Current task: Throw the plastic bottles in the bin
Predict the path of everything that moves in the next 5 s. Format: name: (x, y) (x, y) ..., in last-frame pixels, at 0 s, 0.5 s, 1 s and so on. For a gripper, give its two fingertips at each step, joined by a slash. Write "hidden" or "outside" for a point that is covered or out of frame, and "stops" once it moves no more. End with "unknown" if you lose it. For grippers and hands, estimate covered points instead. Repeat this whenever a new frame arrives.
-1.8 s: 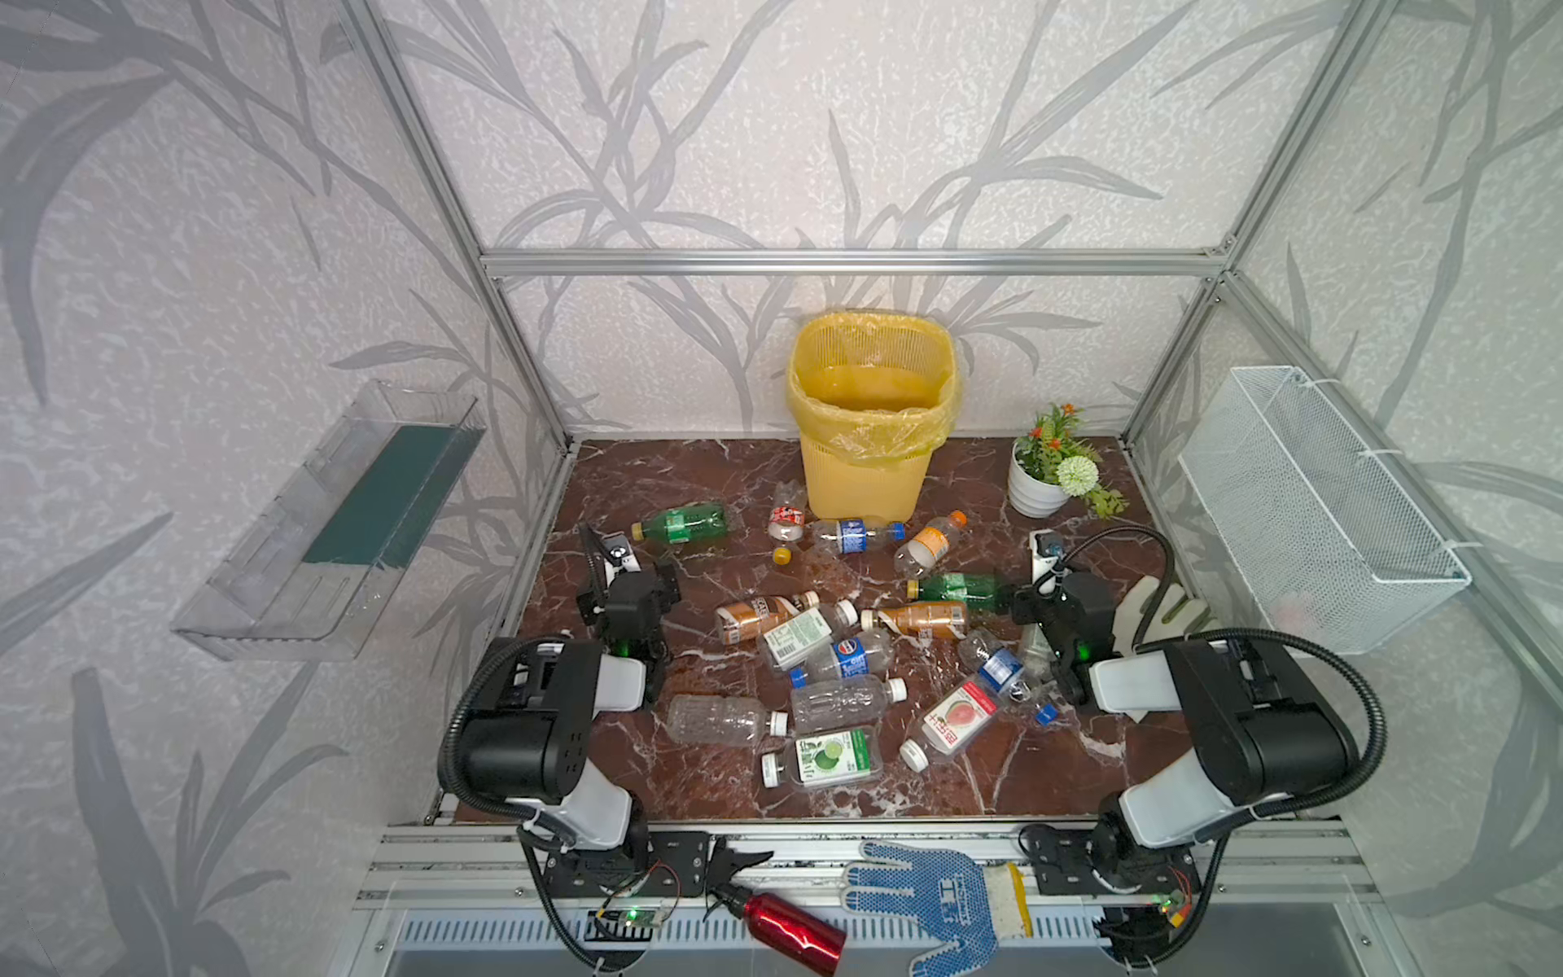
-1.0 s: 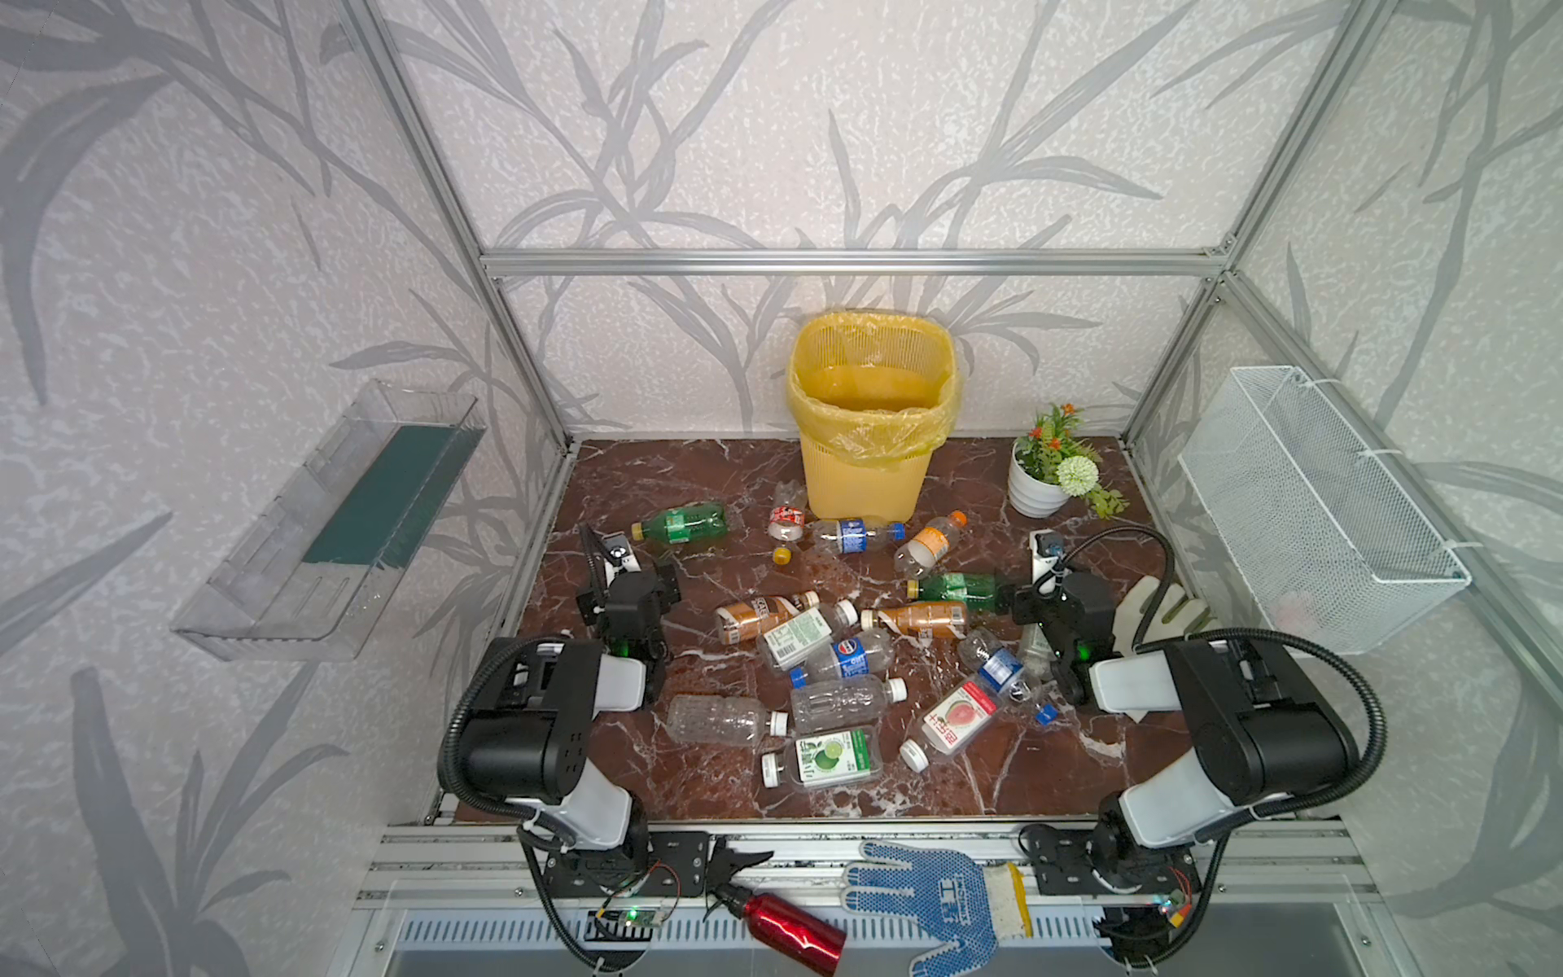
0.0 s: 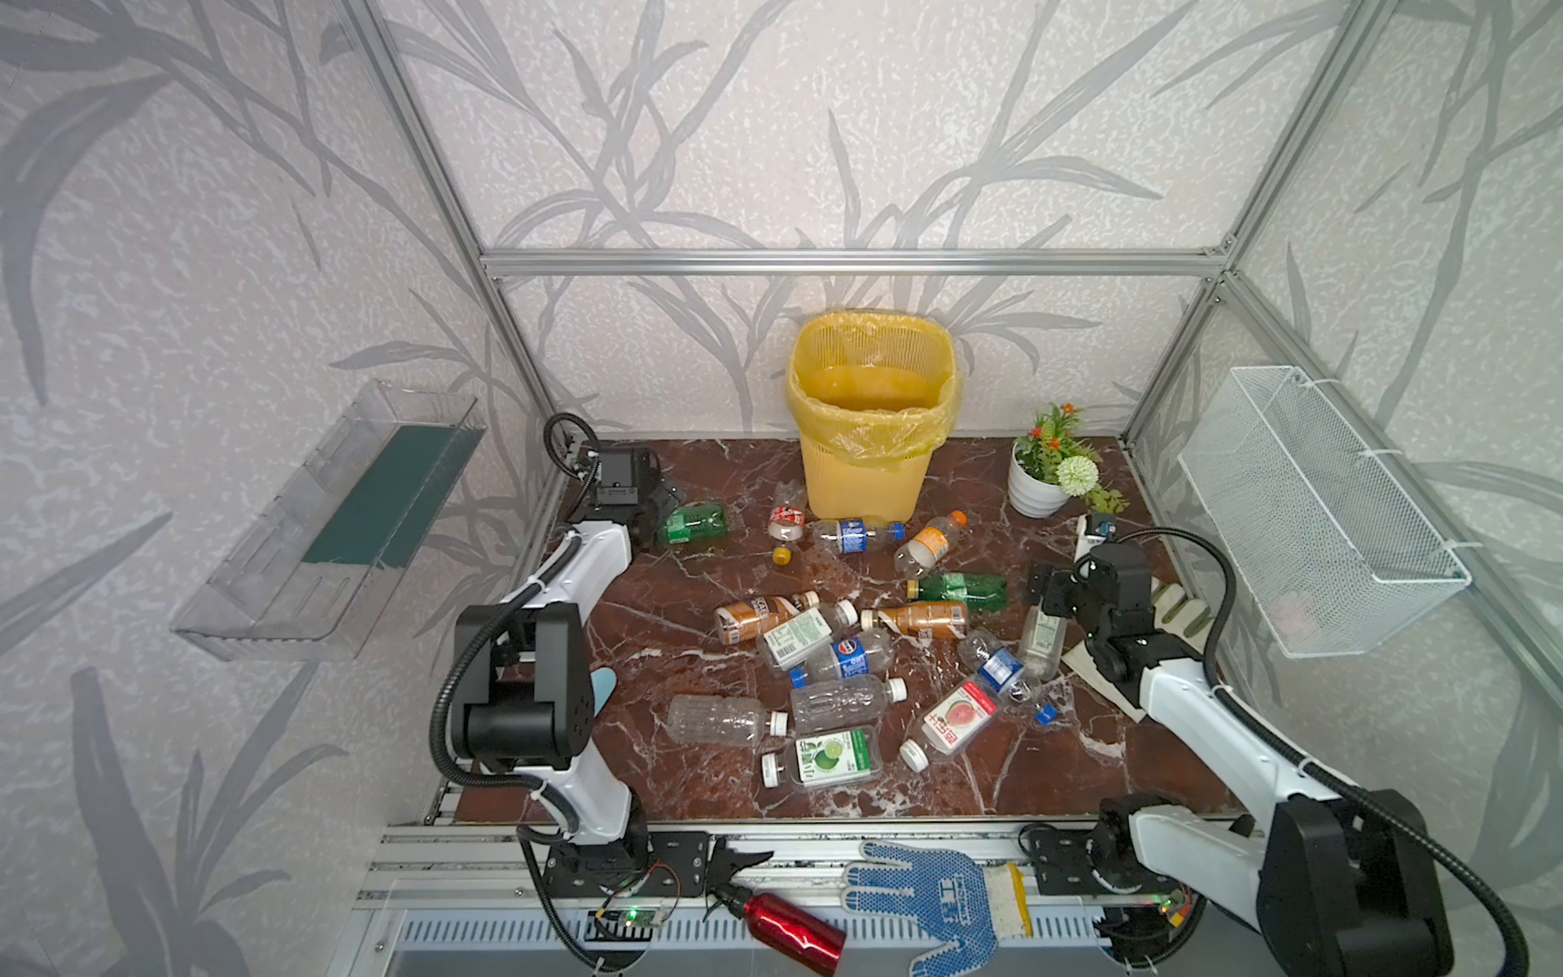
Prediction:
green bottle with yellow cap: (684, 525) (684, 525) (682, 527) (686, 516) (690, 337) (805, 326) hidden hidden hidden hidden hidden
clear bottle with pale label: (1043, 635) (1043, 635) (1043, 635) (1043, 635) (1043, 635) (1043, 635) (1043, 635) (1043, 635) (1046, 635) (1052, 545) (1133, 316)
left gripper: (664, 486)/(667, 540) (687, 495)/(674, 554) (699, 500)/(679, 556) (699, 490)/(681, 538) (703, 325)/(711, 371) (807, 286)/(820, 334) (841, 340)/(843, 398) (773, 388)/(778, 443) (728, 441)/(736, 486) (726, 459)/(733, 503) (731, 485)/(737, 525)
right gripper: (1038, 567)/(1031, 606) (1041, 572)/(1034, 611) (1046, 575)/(1038, 615) (1052, 575)/(1045, 616) (1061, 573)/(1054, 614) (1065, 573)/(1058, 615) (1057, 581)/(1049, 626) (1040, 601)/(1054, 635) (1028, 617)/(1066, 636) (1038, 528)/(1040, 563) (1107, 330)/(1105, 398)

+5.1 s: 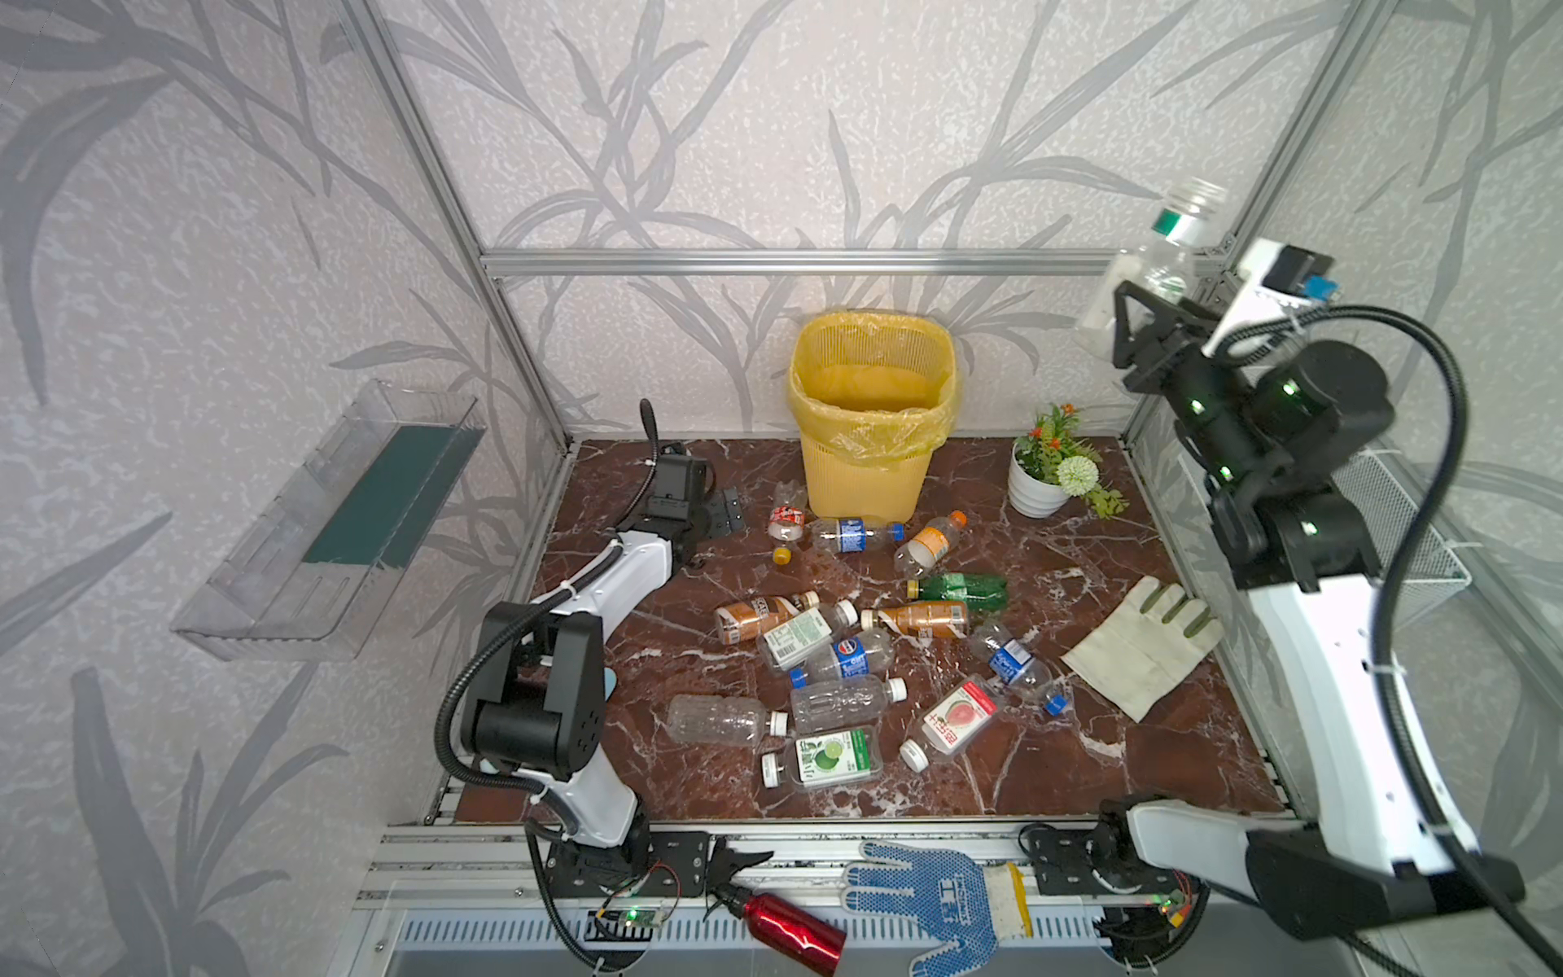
clear bottle with pale label: (1153, 264) (967, 351) (855, 403) hidden hidden hidden hidden hidden hidden hidden hidden
red-label bottle with yellow cap: (786, 520) (786, 520) (786, 520) (777, 519) (752, 516) (695, 405) hidden hidden hidden hidden hidden
left gripper: (733, 491)/(738, 530) (742, 489)/(745, 527) (756, 501)/(771, 520) (760, 520)/(794, 513) (737, 520)/(771, 513) (685, 419)/(721, 409) (759, 324)/(777, 345) (825, 336)/(823, 397) (777, 451)/(776, 509) (735, 548)/(741, 600) (708, 583)/(720, 635)
right gripper: (1123, 286)/(1123, 361) (1038, 290)/(1046, 365) (1005, 374)/(1013, 435) (1039, 507)/(1037, 548) (1054, 534)/(1048, 575) (1060, 545)/(1053, 586) (1056, 545)/(1050, 586) (1056, 559)/(1051, 599) (1027, 588)/(1025, 630) (993, 614)/(1007, 653) (982, 637)/(1014, 656)

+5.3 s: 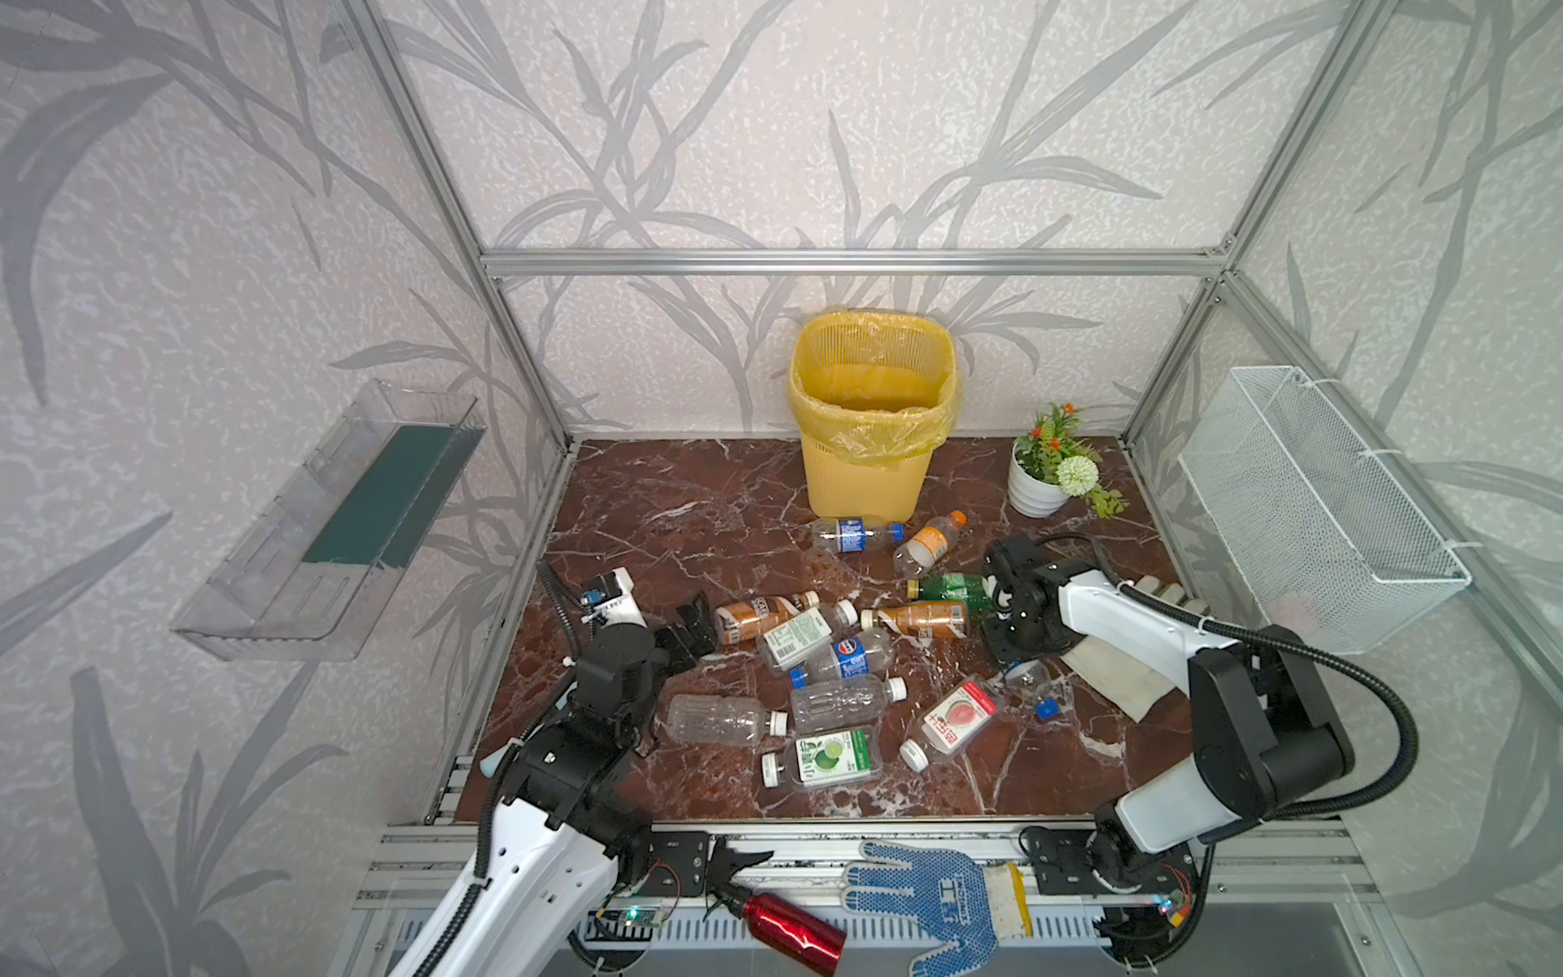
blue-label bottle with blue cap: (1018, 667) (1071, 564) (1061, 378) hidden hidden hidden hidden hidden hidden hidden hidden
clear bottle with white cap: (723, 721) (723, 721) (723, 721) (723, 721) (723, 721) (723, 721) (717, 709) (701, 680) (686, 651) (713, 536) (864, 349)
left gripper: (701, 594)/(716, 645) (707, 598)/(721, 646) (700, 601)/(716, 647) (674, 610)/(696, 654) (684, 638)/(700, 685) (711, 673)/(716, 722) (722, 683)/(718, 734) (708, 658)/(699, 706) (693, 632)/(680, 677) (721, 515)/(713, 561) (874, 320)/(884, 371)
right gripper: (987, 650)/(1023, 647) (1046, 551)/(1074, 578) (1042, 361)/(1055, 431) (925, 312)/(936, 365) (960, 394)/(967, 446) (996, 505)/(996, 552) (1023, 571)/(1017, 614) (1033, 568)/(1025, 612) (1043, 565)/(1034, 609) (1061, 558)/(1049, 602) (1070, 550)/(1057, 594)

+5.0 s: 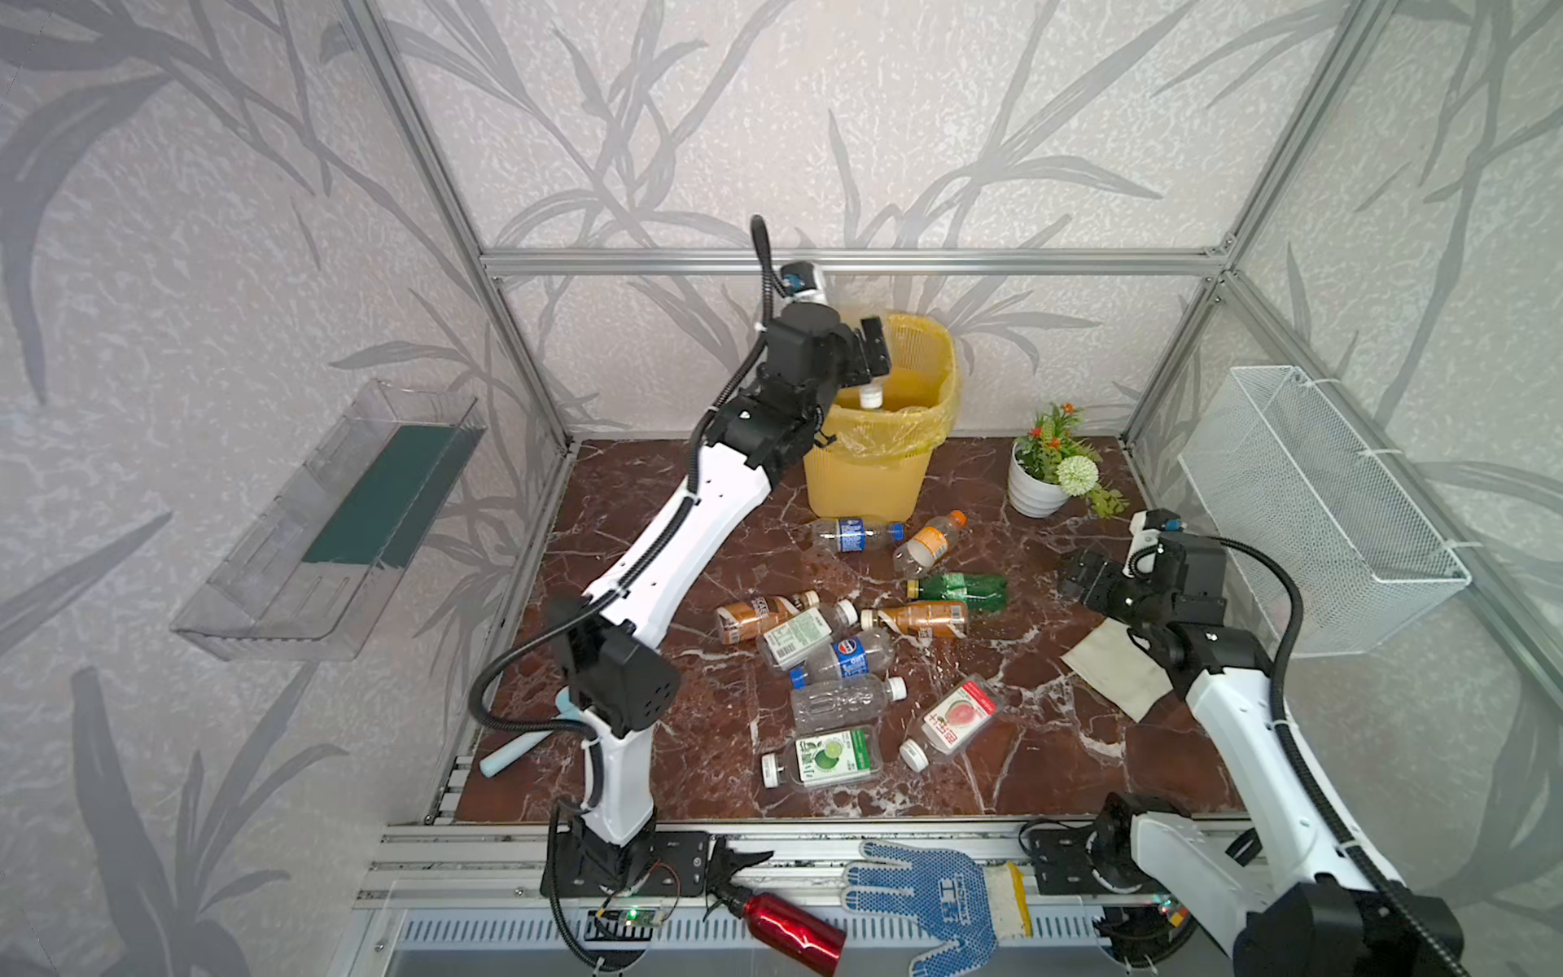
square bottle with red fruit label: (952, 721) (952, 721) (952, 721) (952, 721) (952, 721) (956, 718) (980, 649) (996, 424) (923, 298) hidden hidden
left gripper: (874, 320)/(884, 371) (810, 418)/(821, 469) (746, 515)/(758, 567) (728, 561)/(739, 611) (721, 594)/(731, 643) (719, 601)/(728, 650) (720, 595)/(730, 642) (720, 564)/(729, 612) (730, 562)/(738, 608) (734, 572)/(738, 622) (789, 645)/(772, 693)
right gripper: (1070, 550)/(1058, 594) (1051, 564)/(1039, 607) (1032, 578)/(1020, 620) (987, 616)/(996, 659) (935, 659)/(971, 705) (931, 671)/(973, 709) (961, 611)/(992, 648) (982, 392)/(987, 451) (909, 266)/(916, 325) (904, 337)/(910, 387) (986, 435)/(984, 484)

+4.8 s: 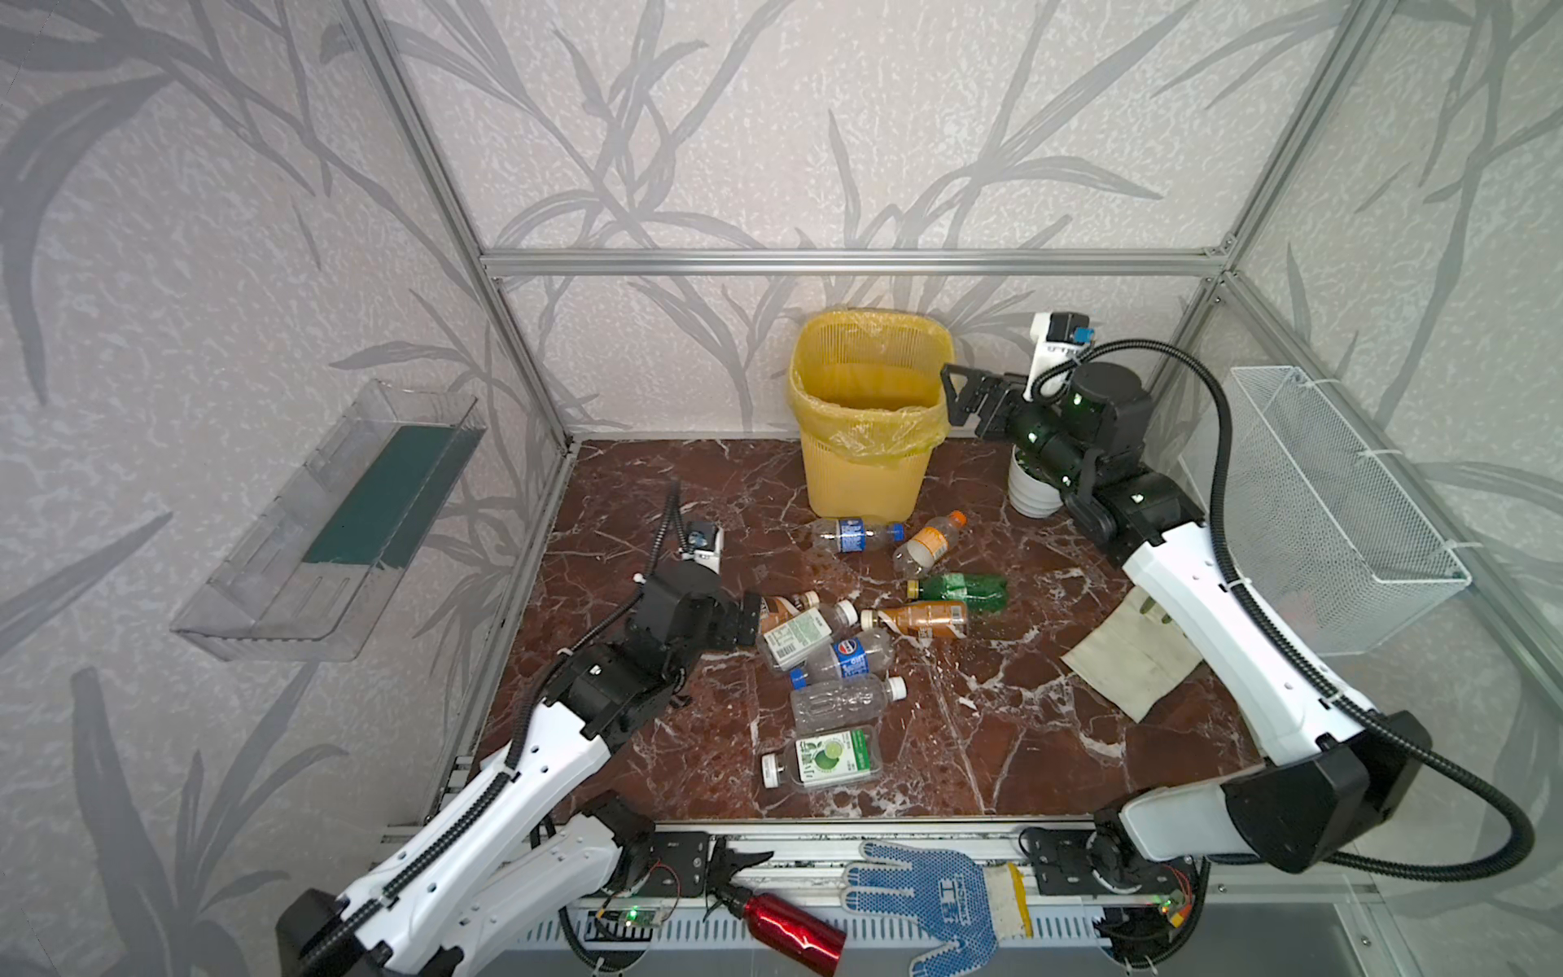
square bottle with lime label: (823, 760) (823, 760) (823, 760) (823, 760) (828, 765) (843, 771) (848, 737) (869, 635) (787, 348) (893, 391) (880, 394)
left gripper: (755, 594)/(750, 647) (840, 723)/(806, 762) (852, 779)/(811, 808) (867, 769)/(825, 796) (872, 774)/(828, 794) (887, 774)/(849, 794) (892, 738)/(853, 763) (894, 628)/(864, 667) (787, 339)/(815, 340) (911, 313)/(901, 375) (872, 322)/(860, 399)
right gripper: (945, 366)/(952, 423) (1048, 537)/(1031, 576) (1070, 559)/(1050, 596) (1075, 567)/(1055, 603) (1072, 569)/(1053, 603) (1072, 571)/(1055, 605) (1074, 570)/(1054, 606) (1072, 572)/(1053, 608) (1069, 559)/(1047, 596) (1064, 561)/(1045, 597) (1056, 570)/(1036, 607)

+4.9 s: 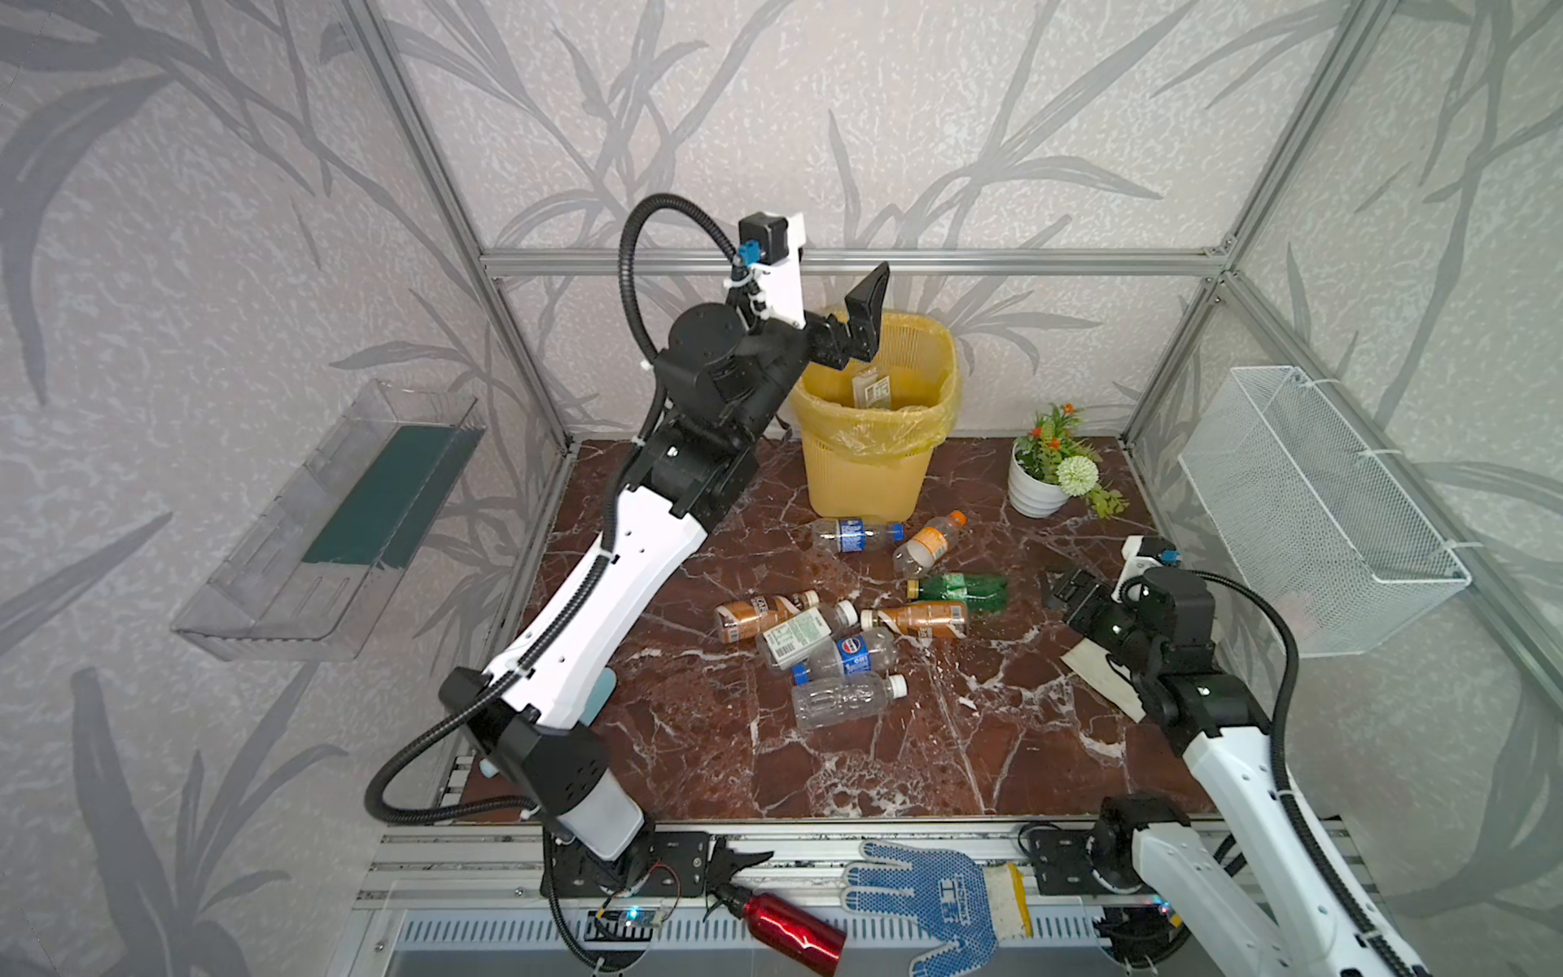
square bottle with lime label: (872, 393) (904, 398) hidden hidden hidden hidden hidden hidden hidden hidden hidden
clear bottle with white cap: (845, 703) (845, 703) (845, 703) (845, 703) (846, 706) (864, 708) (818, 471) (879, 291) (860, 345) (850, 374) (850, 374)
left gripper: (884, 266)/(872, 352) (838, 520)/(825, 571) (850, 677)/(821, 714) (870, 712)/(836, 741) (880, 720)/(846, 747) (894, 718)/(860, 747) (806, 503)/(835, 515) (899, 313)/(887, 369) (856, 364)/(847, 433) (806, 495)/(800, 563) (759, 601)/(757, 657)
right gripper: (1062, 567)/(1043, 603) (1034, 582)/(1015, 619) (1027, 586)/(1008, 622) (1031, 590)/(1011, 626) (1033, 591)/(1014, 628) (1035, 589)/(1016, 625) (1038, 586)/(1018, 623) (1040, 586)/(1021, 623) (1037, 591)/(1018, 628) (1008, 599)/(990, 639) (955, 591)/(943, 635)

